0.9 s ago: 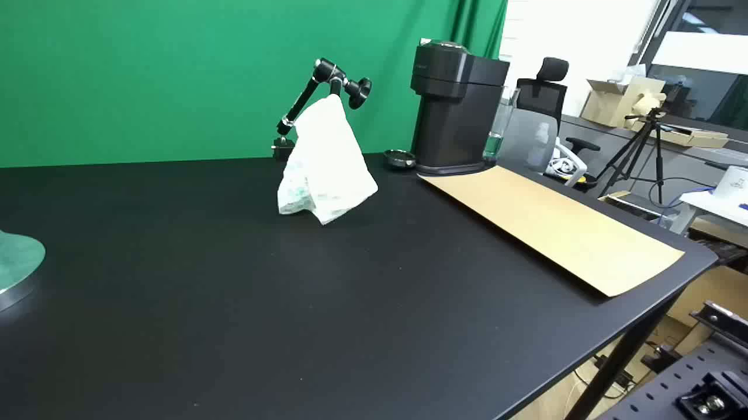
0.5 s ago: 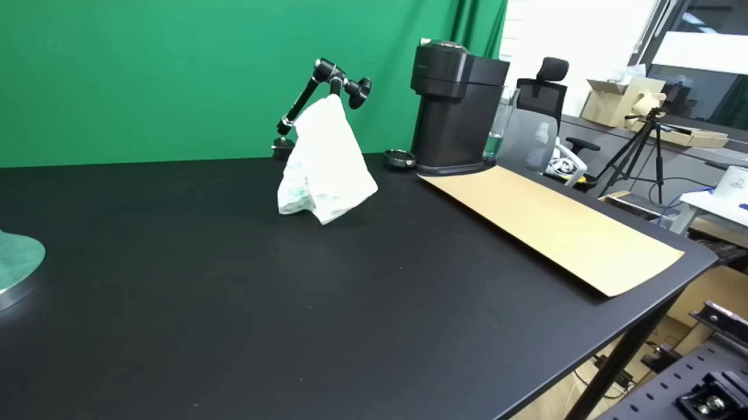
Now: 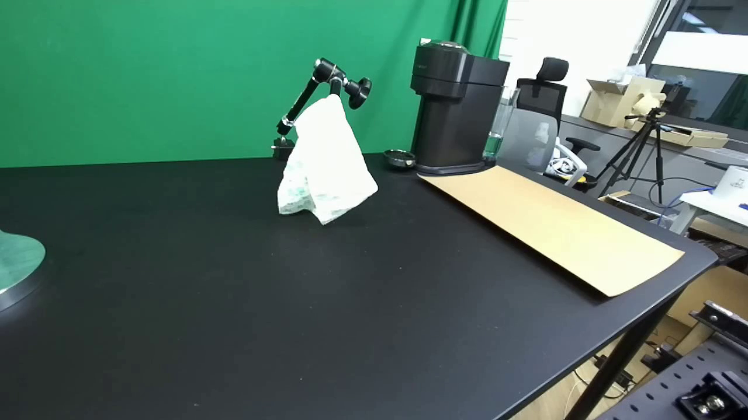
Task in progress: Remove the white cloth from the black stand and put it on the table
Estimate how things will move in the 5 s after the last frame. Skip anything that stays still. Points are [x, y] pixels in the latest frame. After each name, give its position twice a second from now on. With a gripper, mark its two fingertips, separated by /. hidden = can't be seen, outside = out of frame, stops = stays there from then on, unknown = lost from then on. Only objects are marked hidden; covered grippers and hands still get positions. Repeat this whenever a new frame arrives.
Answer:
gripper: outside outside outside outside [476, 42]/[427, 33] [425, 80]/[380, 77] [378, 92]/[332, 87] [358, 101]/[317, 97] [341, 109]/[323, 107] [332, 109]/[332, 109] [337, 88]/[337, 87]

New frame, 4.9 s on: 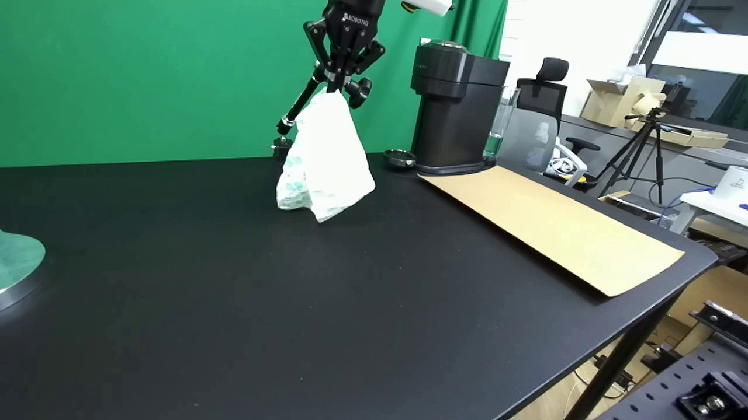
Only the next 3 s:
white cloth: [326, 160] [355, 149] [391, 180] [429, 215] [451, 239] [456, 246] [456, 246]
gripper: [333, 96]/[333, 96] [360, 68]/[360, 68] [419, 84]/[418, 83] [457, 119]/[457, 119] [480, 159]/[457, 155] [499, 149]/[455, 152] unknown

